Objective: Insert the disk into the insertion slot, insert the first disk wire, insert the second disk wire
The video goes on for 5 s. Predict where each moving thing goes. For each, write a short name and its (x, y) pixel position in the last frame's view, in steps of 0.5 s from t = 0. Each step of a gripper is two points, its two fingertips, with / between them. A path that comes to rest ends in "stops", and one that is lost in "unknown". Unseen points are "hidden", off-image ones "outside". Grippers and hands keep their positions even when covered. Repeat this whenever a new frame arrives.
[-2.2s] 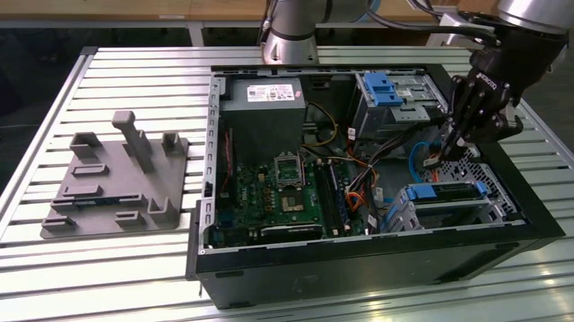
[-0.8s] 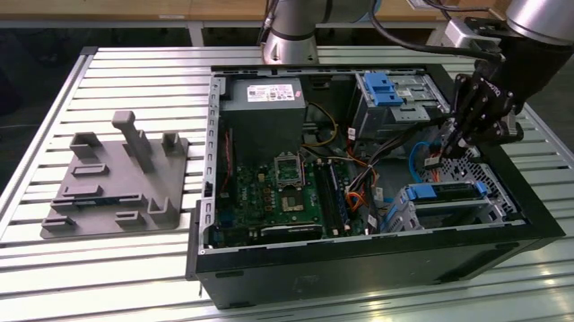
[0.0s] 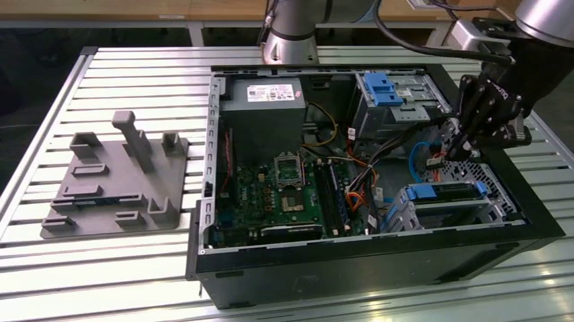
black power connector with red and orange wires: (436, 162) (437, 162) (438, 163) (439, 163) (441, 166) (442, 169) (444, 172) stops
gripper: (454, 156)/(456, 159) (456, 156)/(458, 159) (457, 158)/(459, 161) (458, 160)/(460, 164) (462, 166)/(464, 170) (467, 177)/(469, 181) stops

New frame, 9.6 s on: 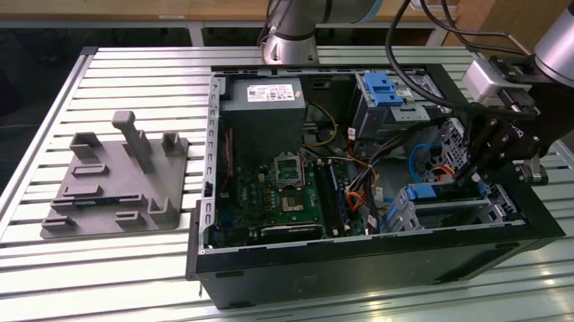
gripper: (462, 184)/(464, 187) (461, 185)/(463, 189) (461, 180)/(467, 191) (465, 171)/(474, 187) (471, 163)/(481, 180) (474, 160)/(484, 176) (475, 159)/(485, 175) (475, 159)/(485, 175) (474, 158)/(484, 174) (471, 153)/(481, 168) (469, 149)/(479, 163)

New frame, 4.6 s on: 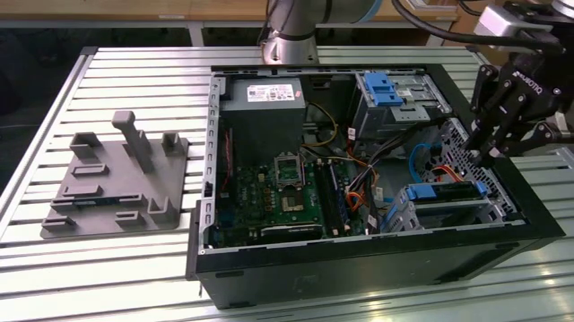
gripper: (470, 152)/(480, 167) (469, 149)/(480, 163) (470, 147)/(480, 160) (468, 148)/(478, 161) (470, 153)/(482, 166) (460, 149)/(471, 162) (449, 145)/(459, 157) (444, 142)/(454, 153) (445, 145)/(457, 156) (442, 146)/(453, 157) (435, 147)/(447, 158)

